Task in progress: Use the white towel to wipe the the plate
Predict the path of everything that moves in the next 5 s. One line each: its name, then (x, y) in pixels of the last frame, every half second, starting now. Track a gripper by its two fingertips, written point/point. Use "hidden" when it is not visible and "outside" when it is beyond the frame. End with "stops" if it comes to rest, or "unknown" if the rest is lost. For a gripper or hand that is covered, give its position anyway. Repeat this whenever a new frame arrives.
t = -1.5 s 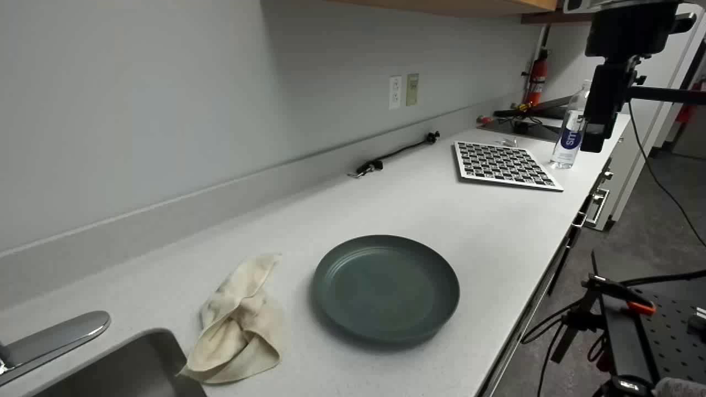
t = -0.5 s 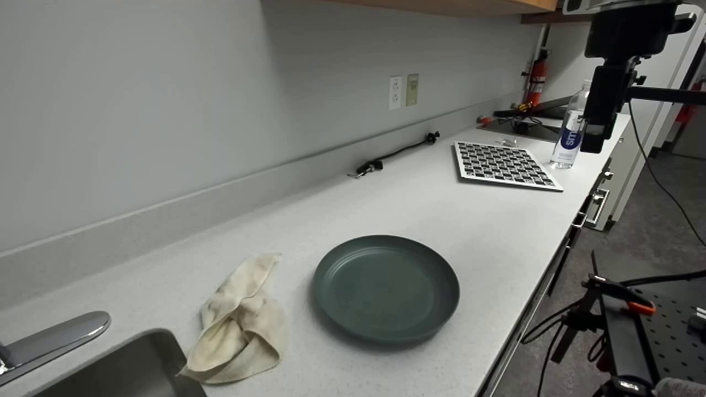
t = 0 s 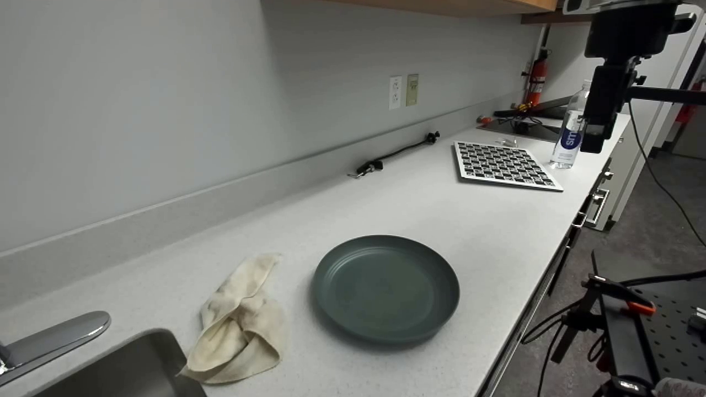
gripper: (601, 137)/(590, 151) (601, 137)/(590, 151) (601, 137)/(590, 151) (595, 135)/(585, 148) (514, 97)/(505, 111) (466, 93)/(449, 107) (459, 106)/(440, 122) (388, 150)/(368, 174) (341, 184)/(327, 215) (338, 184)/(325, 214) (306, 212)/(292, 246)

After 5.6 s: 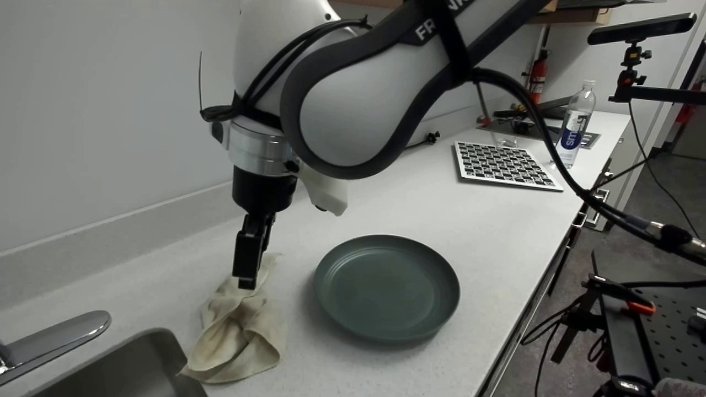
white towel: (237, 326) (237, 326) (237, 326) (237, 326) (228, 313) (224, 267) (277, 235) (347, 249) (360, 251) (356, 264) (351, 278)
gripper: (261, 244)/(248, 284) (257, 272)/(245, 316) (254, 293)/(243, 339) (254, 298)/(244, 340) (243, 300)/(238, 316) (229, 249)/(226, 255) (284, 219)/(282, 223) (353, 237)/(351, 241) (368, 239)/(365, 244) (357, 256)/(355, 260) (353, 266)/(351, 271)

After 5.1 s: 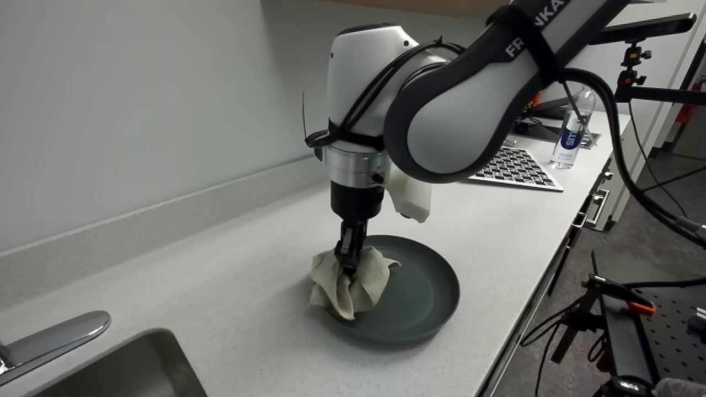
white towel: (351, 280) (380, 275) (410, 271) (393, 253) (359, 269) (371, 288) (397, 284) (393, 266) (372, 266) (360, 285) (389, 284)
gripper: (352, 268)/(351, 273) (374, 278)/(373, 283) (415, 264)/(414, 268) (396, 235)/(395, 239) (360, 252)/(358, 257) (366, 280)/(364, 285) (405, 281)/(404, 286) (398, 248)/(397, 252) (367, 254)/(365, 258) (360, 282)/(358, 287) (390, 284)/(389, 288)

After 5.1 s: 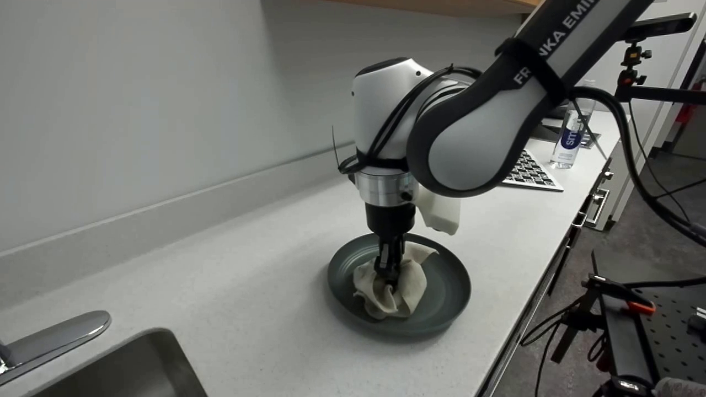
white towel: (393, 283) (401, 262) (385, 261) (379, 271) (396, 265) (414, 258) (403, 253) (369, 256) (373, 277) (402, 282) (418, 271)
gripper: (394, 281)/(393, 286) (408, 253)/(406, 258) (381, 248)/(380, 253) (377, 273)/(376, 278) (408, 281)/(407, 286) (424, 256)/(422, 260) (412, 240)/(410, 245) (370, 245)/(367, 249) (372, 274)/(370, 278) (401, 276)/(400, 281) (425, 264)/(423, 269)

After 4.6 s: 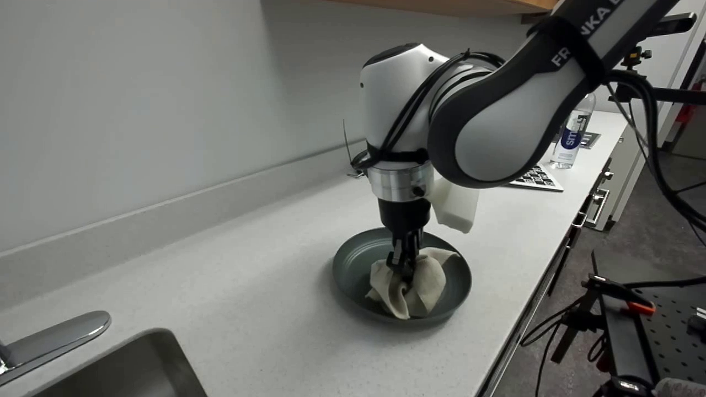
white towel: (409, 282) (420, 268) (390, 277) (358, 289) (344, 303) (369, 301) (396, 292) (385, 280) (367, 267) (314, 262) (262, 254)
dark green plate: (402, 276) (402, 276) (394, 279) (387, 283) (376, 290) stops
gripper: (410, 276)/(408, 280) (423, 260)/(421, 264) (390, 255)/(388, 260) (357, 278)/(355, 283) (343, 295)/(340, 300) (370, 292)/(368, 297) (398, 283)/(397, 288) (406, 262)/(405, 266) (373, 255)/(372, 260) (324, 254)/(322, 258) (262, 231)/(259, 236)

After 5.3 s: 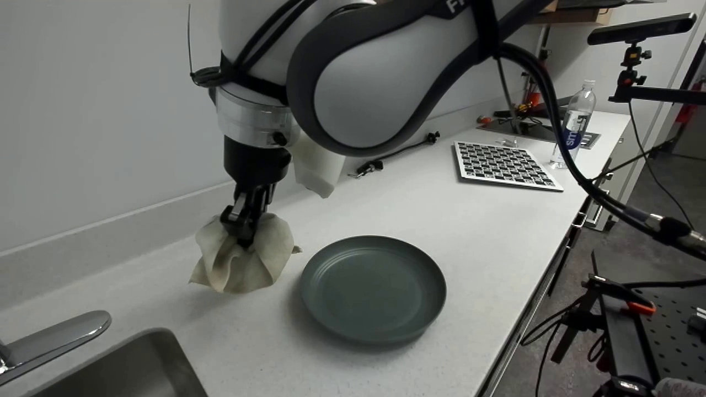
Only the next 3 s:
white towel: (243, 254) (255, 314) stops
gripper: (253, 231)/(246, 243) (257, 218)/(238, 253) (268, 202)/(245, 240) (299, 199)/(279, 237) (339, 187)/(325, 226) (364, 167)/(354, 207) (371, 162)/(360, 201)

